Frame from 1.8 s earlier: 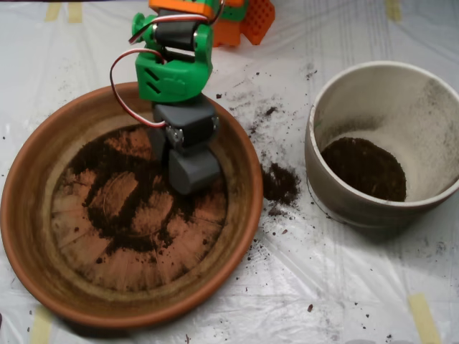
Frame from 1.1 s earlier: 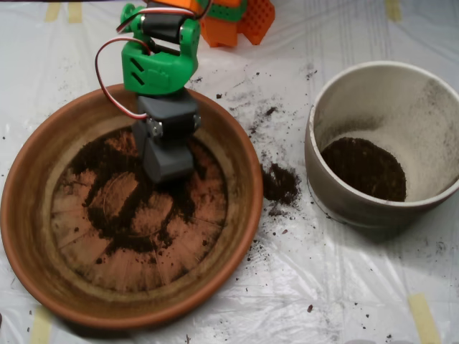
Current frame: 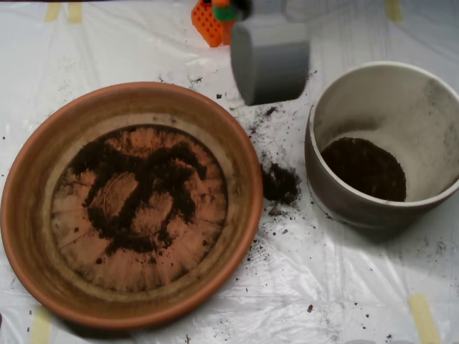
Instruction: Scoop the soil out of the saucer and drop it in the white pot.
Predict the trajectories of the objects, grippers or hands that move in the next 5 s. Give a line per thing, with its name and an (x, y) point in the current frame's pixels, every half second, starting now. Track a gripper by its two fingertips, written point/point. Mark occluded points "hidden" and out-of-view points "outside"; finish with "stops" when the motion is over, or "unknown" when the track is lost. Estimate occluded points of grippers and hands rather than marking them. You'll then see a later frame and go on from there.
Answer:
gripper: (260, 99)/(260, 99) (389, 124)/(434, 134) (346, 98)/(379, 100) (176, 118)/(154, 137) (161, 146)/(132, 189) (144, 158)/(105, 219) (144, 168)/(115, 238) (137, 171)/(123, 206) (146, 156)/(144, 163) (154, 150)/(154, 150) (188, 148)/(188, 148)

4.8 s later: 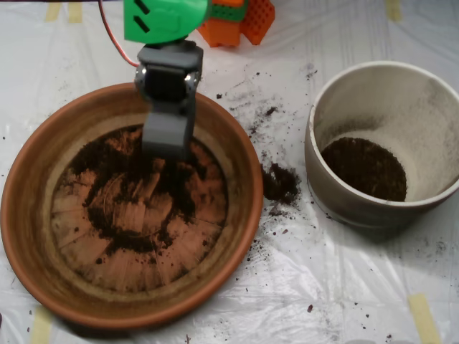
gripper: (166, 156)/(166, 156) (260, 115)/(260, 116) (408, 104)/(419, 105) (392, 106)/outside (298, 86)/(324, 88) (219, 99)/(218, 105) (174, 122)/(153, 140) (133, 145)/(93, 177) (166, 158)/(148, 198) (171, 160)/(158, 201) (164, 162)/(163, 163)

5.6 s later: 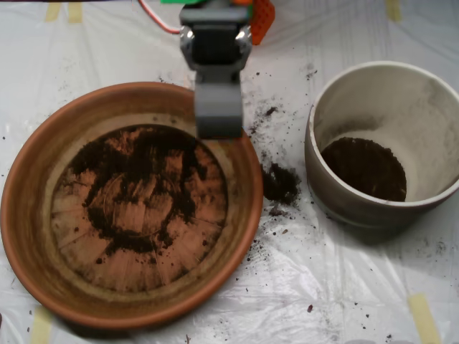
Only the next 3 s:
gripper: (217, 137)/(217, 137) (362, 100)/(363, 100) (389, 95)/outside (309, 28)/outside (254, 71)/(259, 62) (273, 108)/(274, 108) (275, 117)/(277, 117)

